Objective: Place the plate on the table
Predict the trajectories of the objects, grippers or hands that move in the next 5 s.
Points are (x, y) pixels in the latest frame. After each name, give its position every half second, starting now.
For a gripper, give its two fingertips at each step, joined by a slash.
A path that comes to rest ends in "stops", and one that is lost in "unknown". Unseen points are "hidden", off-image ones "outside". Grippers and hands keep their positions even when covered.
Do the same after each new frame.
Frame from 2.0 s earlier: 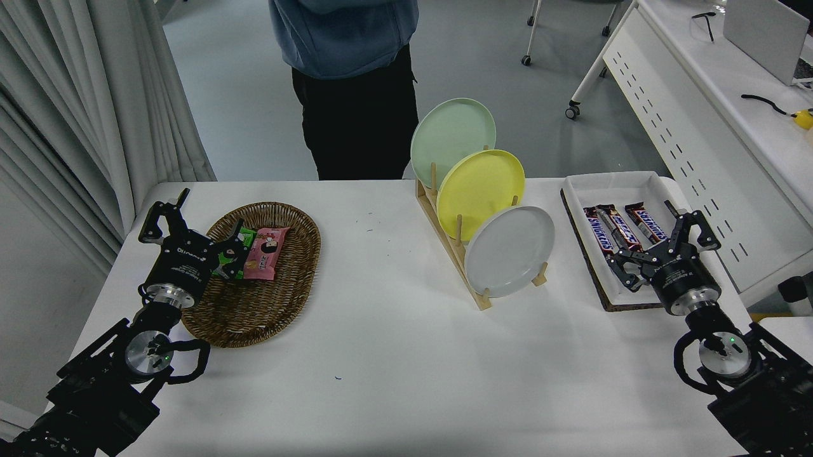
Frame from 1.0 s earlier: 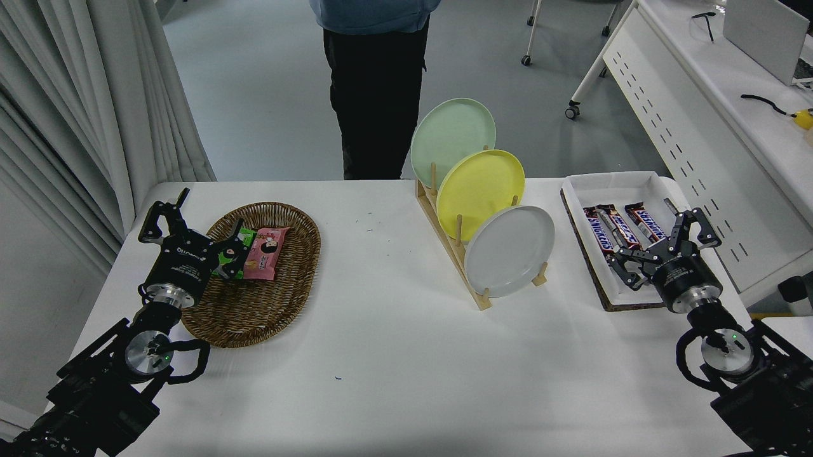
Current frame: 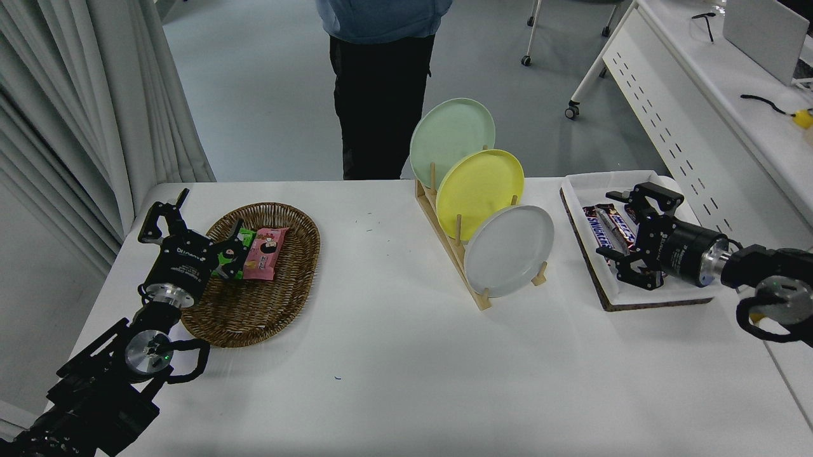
robot's right gripper: (613, 190)/(602, 240) (612, 188)/(604, 239) (574, 170)/(571, 221) (518, 181)/(527, 230) (512, 180)/(518, 225) (524, 178)/(525, 213) (521, 188)/(522, 215) (518, 190)/(519, 210) (515, 196)/(515, 207) stops

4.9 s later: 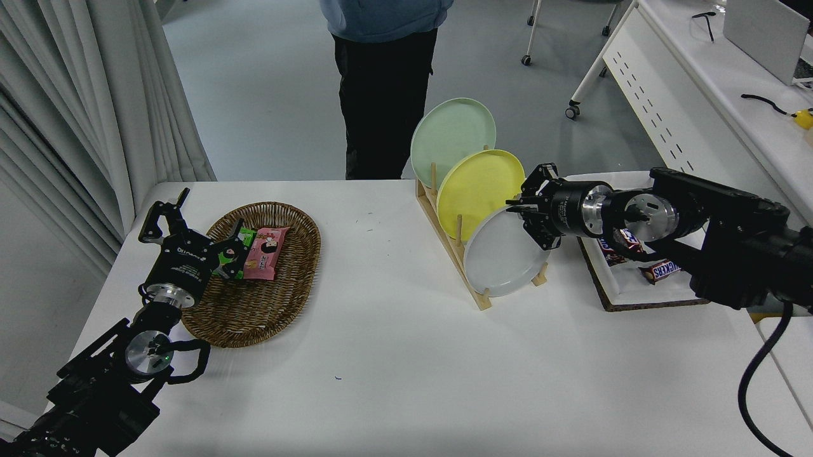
grey plate: (508, 251) (508, 248) (512, 202) (491, 149) (449, 177) (417, 246) (398, 317) (404, 355) (406, 374) stops
robot's right gripper: (513, 197)/(513, 202) (516, 200)/(516, 200) (531, 141)/(531, 141) (517, 70)/(517, 70) (490, 110)/(490, 110) (454, 185)/(454, 185) (439, 269)/(439, 269) (450, 321)/(450, 321) (452, 339)/(452, 339) (451, 347)/(451, 347) (452, 350)/(452, 350)

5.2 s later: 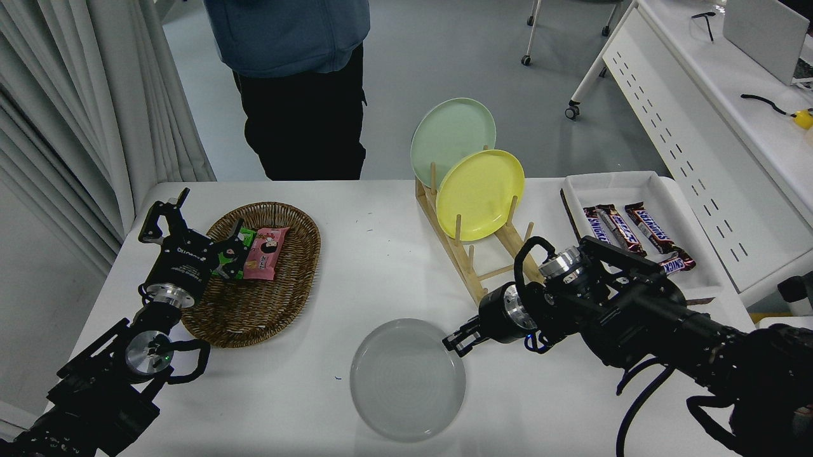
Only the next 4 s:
robot's right gripper: (453, 349)/(453, 349) (453, 347)/(453, 347) (470, 336)/(446, 354) (473, 330)/(441, 356) (431, 274)/(406, 314) (436, 149)/(426, 210) (548, 37)/(515, 97) (643, 91)/(593, 134) (669, 164)/(617, 191)

